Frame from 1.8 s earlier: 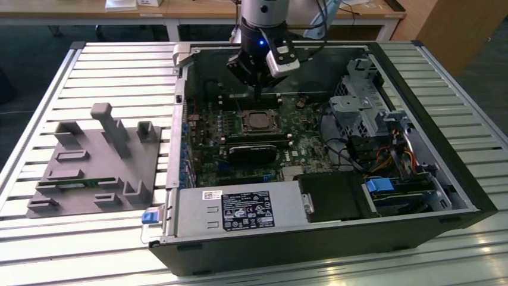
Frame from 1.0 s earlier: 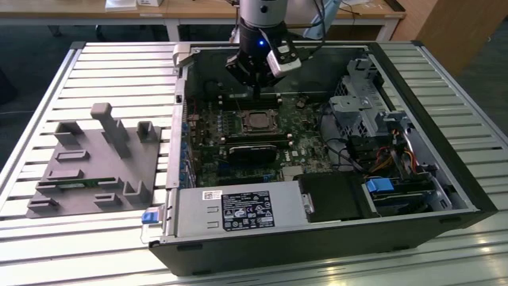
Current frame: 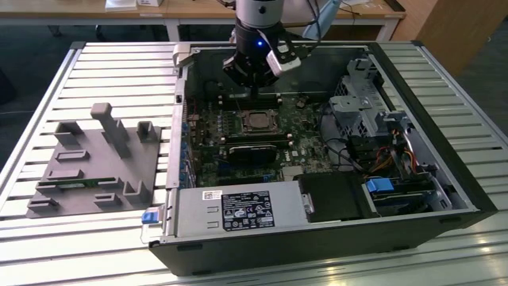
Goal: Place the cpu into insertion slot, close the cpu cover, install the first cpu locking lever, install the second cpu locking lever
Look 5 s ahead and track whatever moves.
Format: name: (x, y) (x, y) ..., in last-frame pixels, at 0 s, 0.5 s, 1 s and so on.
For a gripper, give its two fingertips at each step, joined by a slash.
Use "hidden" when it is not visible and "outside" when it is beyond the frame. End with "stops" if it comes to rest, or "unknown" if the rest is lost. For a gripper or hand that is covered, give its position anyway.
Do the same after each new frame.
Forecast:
gripper: (253, 103)/(253, 103) (249, 104)/(249, 104) (246, 104)/(246, 104) (244, 104)/(243, 104) (241, 104)/(241, 104) (238, 104)/(237, 104) (234, 105)/(233, 105) (231, 104)/(231, 104) (229, 103)/(229, 103) stops

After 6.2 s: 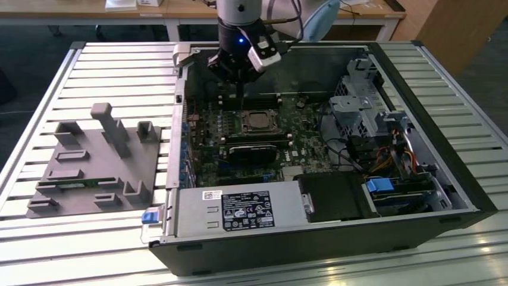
metal CPU locking lever: (242, 104) (245, 104) (248, 105) (251, 105) stops
gripper: (240, 99)/(240, 99) (246, 99)/(246, 99) (246, 98)/(246, 98) (247, 99)/(247, 99) (248, 100)/(247, 100) (248, 100)/(248, 100) (251, 101)/(251, 101) (253, 102)/(253, 102) (255, 103)/(254, 103) stops

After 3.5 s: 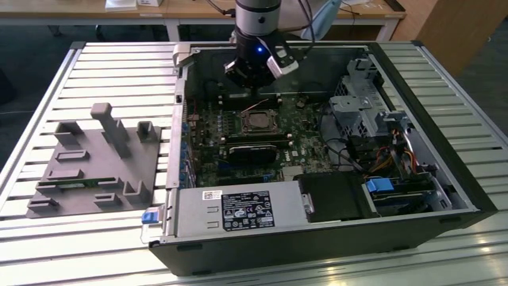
gripper: (253, 102)/(253, 102) (255, 103)/(254, 103) (257, 103)/(257, 103) (257, 104)/(257, 104) (258, 104)/(257, 104) (258, 104)/(258, 104) (258, 104)/(258, 104) (259, 104)/(259, 104) (260, 104)/(260, 105) (263, 105)/(262, 105) (264, 107)/(264, 107)

